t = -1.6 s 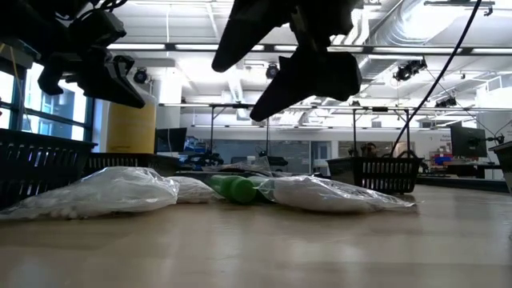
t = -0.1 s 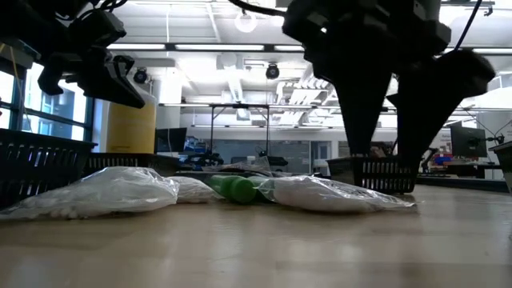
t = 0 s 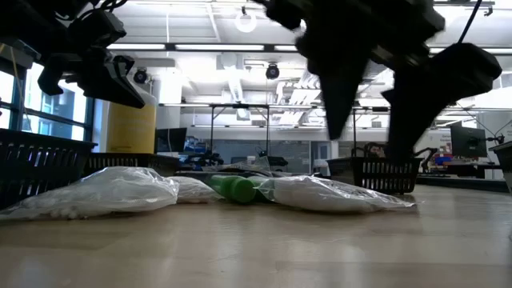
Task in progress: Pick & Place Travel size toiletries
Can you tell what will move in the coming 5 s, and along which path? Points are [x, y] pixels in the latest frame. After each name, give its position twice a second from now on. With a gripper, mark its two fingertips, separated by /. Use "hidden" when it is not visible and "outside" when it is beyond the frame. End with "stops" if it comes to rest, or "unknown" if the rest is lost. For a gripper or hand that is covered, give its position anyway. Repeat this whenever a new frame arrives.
clear bag of white cotton balls: [332, 194] [332, 194] [332, 194] [332, 194] [332, 194] [332, 194] [332, 194] [332, 194] [331, 193] [329, 190] [318, 164]
robot's left gripper: [143, 106]/[143, 106] [142, 106]/[142, 106] [136, 114]/[136, 114] stops
robot's right gripper: [334, 140]/[390, 163] [239, 59]/[309, 126] outside [220, 67]/[271, 107] [307, 133]/[370, 164] [337, 162]/[382, 176] [333, 189]/[367, 194] [351, 211]/[378, 205] [330, 198]/[356, 193] [320, 195]/[339, 192] [322, 183]/[322, 183]

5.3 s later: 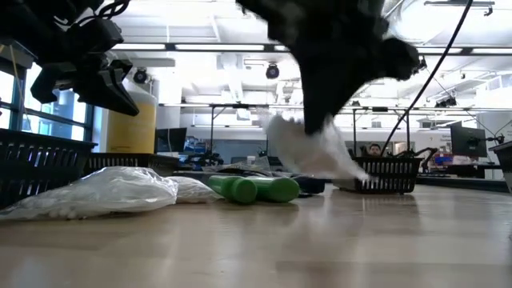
clear bag of white cotton balls: [312, 150] [338, 34] [440, 11] [486, 24] [507, 28] hidden hidden hidden hidden hidden hidden
robot's right gripper: [313, 131]/[314, 131] [340, 2]/[340, 2] outside outside outside outside outside outside outside outside [418, 7]/[423, 15]

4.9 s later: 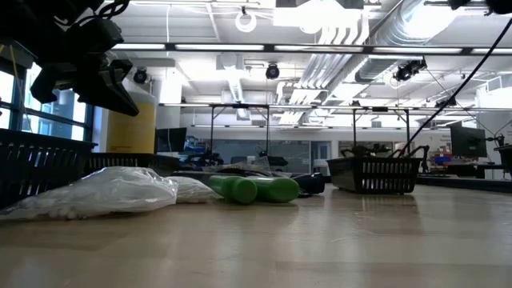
robot's left gripper: [136, 114]/[136, 114] [136, 114]/[136, 114] [136, 114]/[136, 114] [137, 111]/[137, 111] [157, 83]/[157, 83] [188, 84]/[188, 84] [220, 109]/[220, 109] [207, 129]/[207, 129] [213, 127]/[212, 127] [210, 148]/[200, 157] [212, 171]/[205, 181]
robot's right gripper: outside/[450, 8] [354, 14]/[357, 20] [294, 0]/[297, 7] [280, 44]/[283, 48] [281, 50]/[281, 50] [287, 20]/[287, 20] [329, 3]/[329, 3] outside outside stops

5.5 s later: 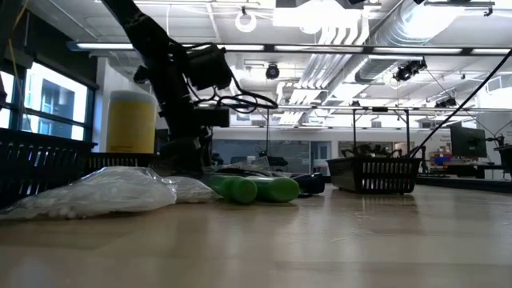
black oval item in clear wrapper: [230, 174] [230, 174] [231, 173] [235, 168] [236, 145] [202, 111] [176, 98] [164, 115] [151, 132] [148, 137] [147, 146]
robot's left gripper: [209, 175]/[204, 184] [212, 184]/[208, 190] [209, 187]/[209, 187] [219, 155]/[219, 155] [227, 117]/[227, 117] [207, 72]/[207, 72] [162, 59]/[162, 59] [141, 77]/[141, 77] [138, 106]/[138, 106] [140, 107]/[140, 107] [142, 104]/[142, 104]
robot's right gripper: [350, 1]/[350, 1] [351, 2]/[351, 2] [351, 2]/[351, 2] [350, 2]/[350, 2] [350, 1]/[350, 1] [349, 1]/[350, 1] [345, 4]/[346, 5] [343, 4]/[344, 4] outside/[341, 0] stops

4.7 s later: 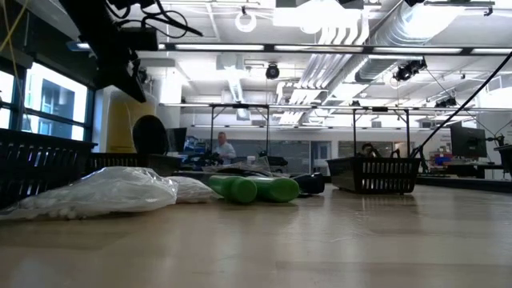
black oval item in clear wrapper: [150, 136] [145, 152] [145, 159] hidden hidden hidden hidden hidden hidden hidden hidden
robot's left gripper: [144, 101]/[144, 101] [134, 121]/[134, 121] [140, 133]/[140, 133] [147, 115]/[144, 118] [164, 76]/[162, 77] [173, 72]/[172, 72] [196, 78]/[192, 77] [207, 89]/[203, 90] [221, 101]/[218, 103] [227, 117]/[224, 121] [220, 147]/[210, 153]

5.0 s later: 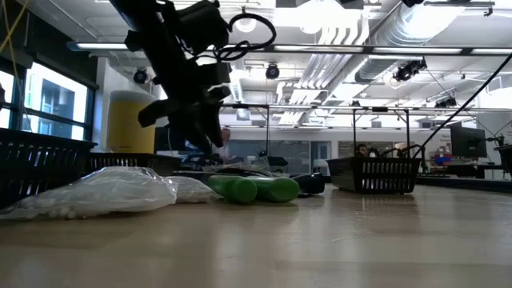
black oval item in clear wrapper: [242, 175] [242, 175] [242, 175] [245, 177] [249, 179] [247, 174] [242, 154] [237, 134] [216, 121] [174, 119] [154, 125]
dark toiletry tube: [298, 184] [298, 184] [298, 184] [299, 186] [302, 188] [309, 187] stops
robot's left gripper: [220, 147]/[210, 153] [228, 153]/[218, 160] [232, 162]/[224, 170] [235, 161]/[228, 169] [233, 179]/[226, 188] [231, 182]/[230, 183] [237, 154]/[237, 154] [230, 120]/[230, 120] [208, 86]/[208, 86] [172, 90]/[172, 90] [142, 101]/[142, 101]

